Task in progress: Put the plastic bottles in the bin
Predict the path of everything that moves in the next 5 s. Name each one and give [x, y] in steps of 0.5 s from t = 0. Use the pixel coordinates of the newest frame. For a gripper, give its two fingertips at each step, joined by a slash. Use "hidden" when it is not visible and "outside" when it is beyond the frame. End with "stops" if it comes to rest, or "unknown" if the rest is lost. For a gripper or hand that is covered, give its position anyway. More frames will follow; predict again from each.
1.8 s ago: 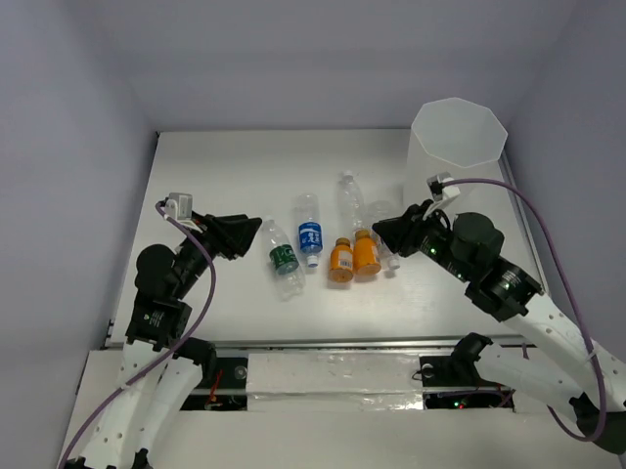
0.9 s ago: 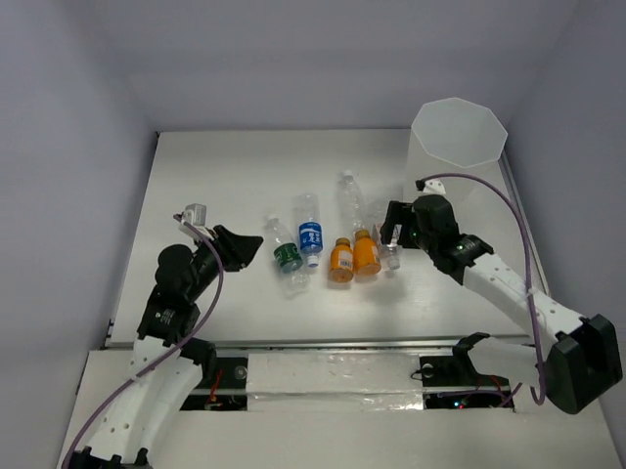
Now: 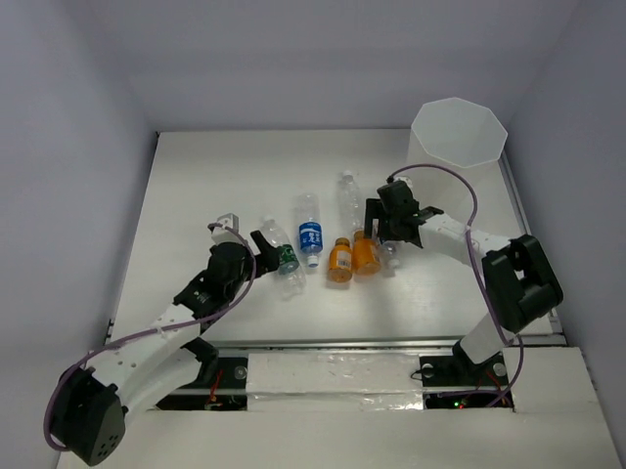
green-label clear bottle: [285, 256] [286, 256] [287, 256] [283, 254] [280, 251] [275, 242] [286, 223] [342, 162] [411, 112] [447, 93] [441, 108]
clear unlabeled bottle: [386, 237] [385, 239] [393, 211] [448, 133] hidden hidden hidden [443, 173] stops
left gripper: [233, 235]/[256, 232] [226, 233]/[271, 220] [236, 226]/[281, 213] [242, 223]/[278, 214] [244, 219]/[276, 213] [239, 213]/[266, 208] [262, 193]/[288, 201] [327, 135]/[351, 145] [396, 94]/[424, 99] [432, 79]/[464, 85] [425, 80]/[461, 87]
right gripper: [367, 237]/[387, 240] [375, 239]/[396, 240] [385, 220]/[404, 223] [432, 130]/[460, 136] [459, 73]/[500, 84] [452, 84]/[502, 103] [449, 111]/[476, 125] [453, 176]/[462, 184] [435, 222]/[442, 226] [423, 242]/[429, 245] [417, 248]/[423, 251]

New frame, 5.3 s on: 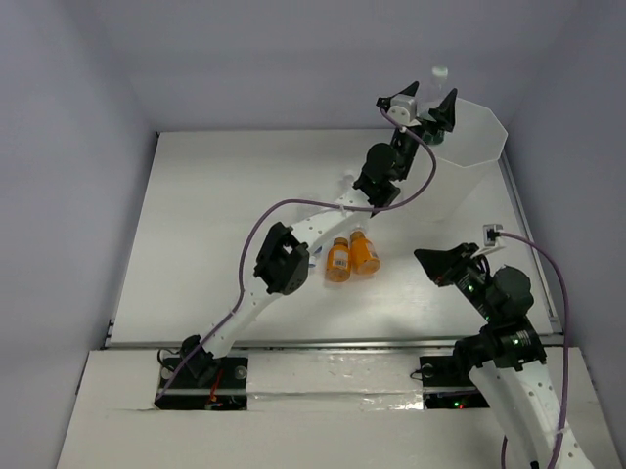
green-label clear bottle: [434, 120] [430, 168] [431, 174] [431, 174] [431, 174] [431, 174] [431, 174] [431, 174] [431, 172] [430, 169] [429, 167]
clear unlabeled bottle: [352, 202] [352, 202] [352, 202] [352, 202] [352, 202] [353, 196] [375, 154] [436, 76] hidden hidden hidden
orange juice bottle: [338, 261] [338, 261] [338, 261] [338, 261] [338, 261] [338, 261] [338, 261] [338, 261] [339, 261] [344, 261] [352, 261]
left gripper: [418, 81]/[456, 89] [404, 108]/[425, 112] [295, 166]/[322, 169] [273, 215]/[297, 230] [267, 228]/[291, 239] [255, 225]/[285, 222] [266, 209]/[298, 205] [278, 193]/[312, 189] [282, 191]/[317, 188] [279, 189]/[316, 190] [276, 183]/[314, 185]
right gripper: [414, 251]/[420, 254] [409, 242]/[421, 257] [366, 223]/[383, 235] [340, 199]/[357, 199] [331, 202]/[353, 198] [335, 198]/[358, 193] [359, 161]/[384, 160] [433, 87]/[464, 95] [464, 72]/[509, 88] [445, 105]/[488, 121] [429, 154]/[446, 164]

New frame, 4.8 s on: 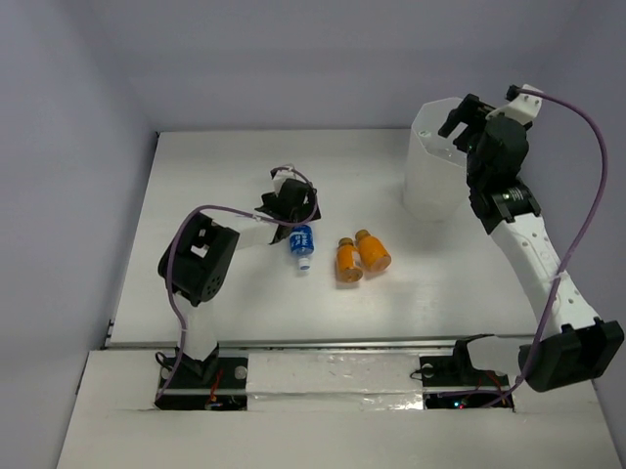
blue-label clear bottle: [300, 231] [300, 226] [337, 163] [399, 110] [437, 107] [417, 97] [442, 138] [452, 156] stops
left gripper: [276, 186]/[314, 188] [277, 180]/[314, 182] [322, 115]/[355, 125] [388, 67]/[420, 69] [425, 67]/[452, 68] [400, 63]/[424, 61] [406, 86]/[440, 88] [359, 85]/[392, 86] [305, 180]/[333, 180] [292, 231]/[316, 230] [299, 237]/[324, 235]
right gripper: [441, 134]/[459, 145] [412, 185]/[427, 192] [400, 230]/[410, 248] [377, 266]/[386, 271] [374, 284]/[381, 287] [373, 290]/[381, 293] [377, 287]/[384, 290] [380, 271]/[394, 284] [368, 254]/[386, 259] [364, 243]/[383, 243] [366, 251]/[383, 247]

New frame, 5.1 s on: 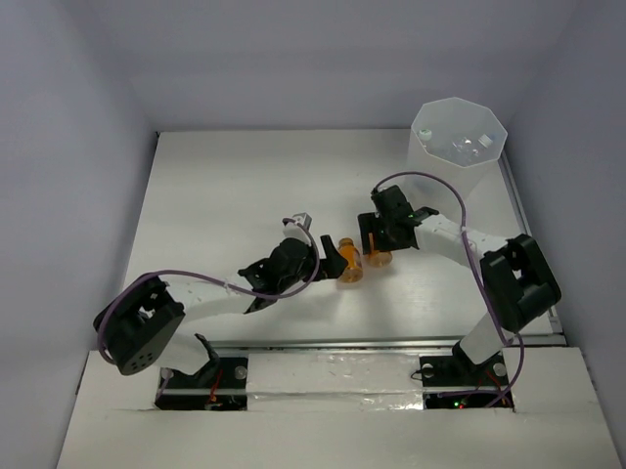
orange juice bottle: [349, 261] [347, 261] [349, 261] [356, 261] [359, 252] [358, 243] [356, 232] [355, 227] [353, 229] [355, 216] [413, 121]
orange juice bottle: [377, 245] [408, 181] [436, 127] [451, 105] [447, 115] [445, 127] stops
left gripper: [300, 237]/[327, 235] [306, 232]/[332, 229] [312, 230]/[340, 227] [320, 233]/[354, 232] [314, 234]/[358, 233] [314, 234]/[357, 234] [307, 230]/[348, 233] [285, 219]/[316, 233] [269, 224]/[298, 236] [267, 225]/[297, 236] [268, 230]/[297, 241]
right gripper: [366, 254]/[383, 249] [396, 193]/[418, 202] [423, 138]/[447, 155] [440, 106]/[458, 116] [433, 116]/[451, 126] [432, 136]/[449, 147] [416, 179]/[430, 195] [355, 243]/[377, 242] [343, 234]/[362, 228] [346, 225]/[365, 221] [396, 134]/[422, 149]

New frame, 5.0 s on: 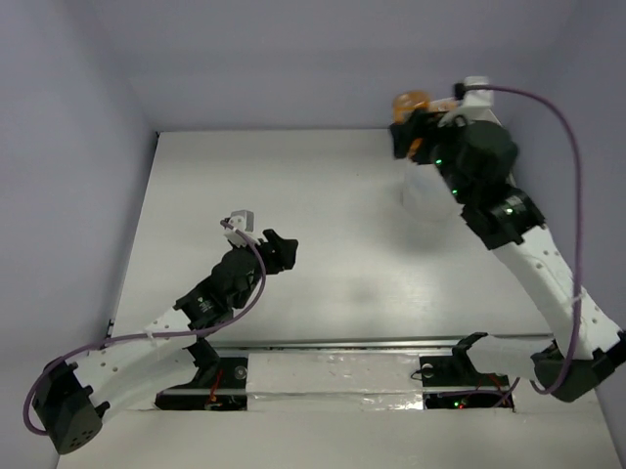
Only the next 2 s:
orange juice bottle: [412, 121] [490, 86] hidden [468, 161] [468, 161]
left gripper: [268, 230]/[297, 241] [266, 234]/[295, 244] [264, 235]/[295, 243] [263, 235]/[296, 242] [243, 222]/[271, 227]
right gripper: [395, 134]/[422, 149] [460, 114]/[488, 122] [465, 133]/[501, 137] [470, 155]/[485, 155] [484, 210]/[494, 205]

